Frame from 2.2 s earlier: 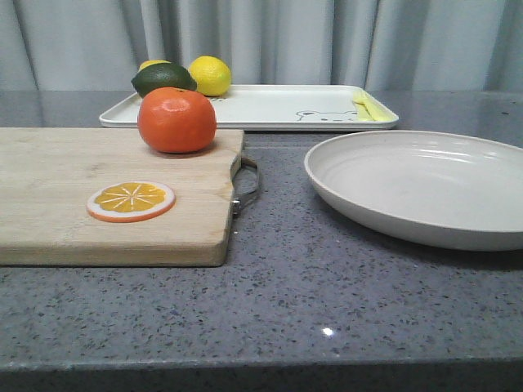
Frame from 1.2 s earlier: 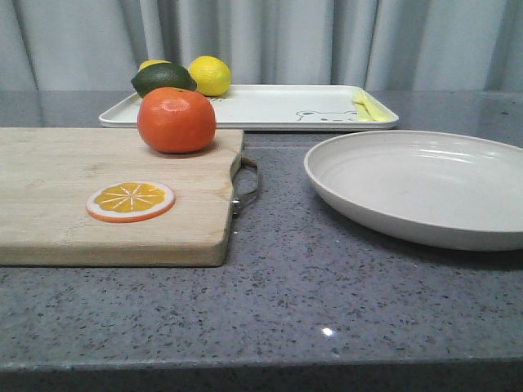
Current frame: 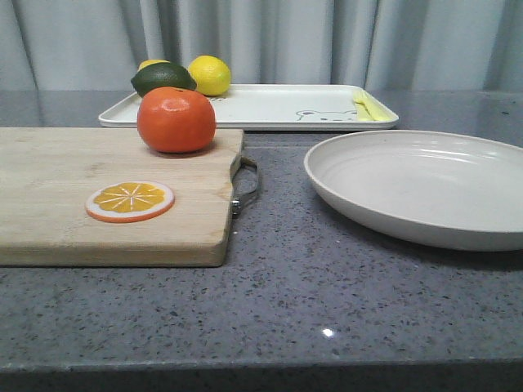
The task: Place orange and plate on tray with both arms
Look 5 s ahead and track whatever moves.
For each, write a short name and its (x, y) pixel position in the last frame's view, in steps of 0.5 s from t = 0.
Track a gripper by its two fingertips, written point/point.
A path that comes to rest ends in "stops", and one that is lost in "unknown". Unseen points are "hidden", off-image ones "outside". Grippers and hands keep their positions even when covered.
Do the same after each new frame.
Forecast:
whole orange: (177, 120) (177, 120) (177, 120) (177, 120) (177, 120) (177, 120) (177, 120) (175, 120) (192, 106) (298, 89) (408, 132)
robot's left gripper: outside outside outside outside outside (137, 59)/(197, 50) (159, 114)/(217, 107) (156, 120)/(213, 114) (164, 114)/(208, 110) (284, 75)/(335, 67) (423, 132)/(492, 132)

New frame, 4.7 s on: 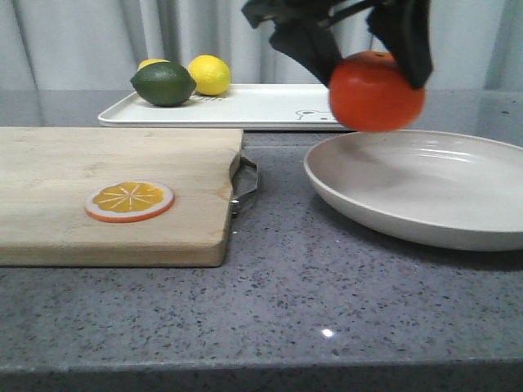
whole orange: (377, 91) (429, 159) stops
robot's left gripper: (362, 87)/(423, 80) (421, 152)/(489, 154) (419, 153)/(492, 155) (418, 148)/(492, 150) (415, 135)/(507, 134) (409, 61)/(464, 56) outside outside outside stops

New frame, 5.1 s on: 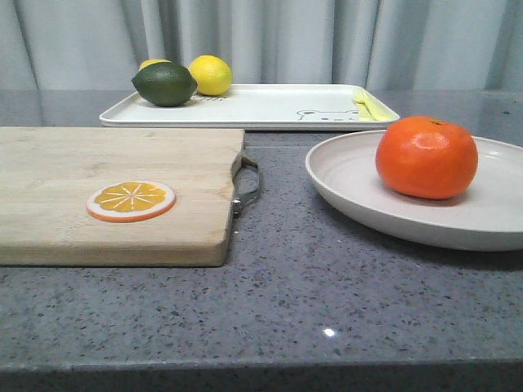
whole orange: (426, 158) (426, 158) (428, 158) (425, 155) (389, 107) (329, 29) (289, 18) (277, 56) (283, 90) (281, 94) (275, 93)
round white plate: (440, 189) (440, 189) (442, 191) (441, 188) (406, 135) (342, 52) (296, 32) (278, 59) (281, 83) (281, 90) (279, 100)
robot's right gripper: outside outside outside outside outside (441, 41)/(444, 42) (362, 37)/(365, 39) (351, 61)/(354, 62) (349, 80)/(352, 81) (349, 94)/(353, 96) (354, 76)/(366, 80)

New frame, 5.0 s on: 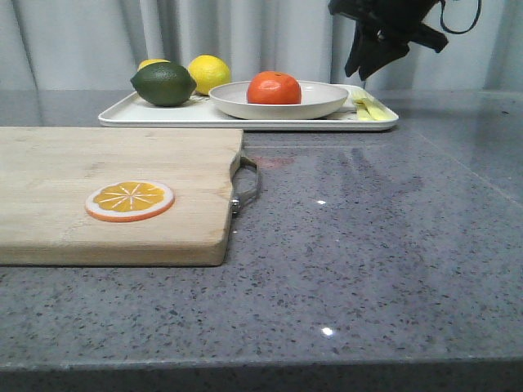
robot's right gripper: (354, 76)/(366, 80) (379, 14)/(379, 14) outside outside outside stops

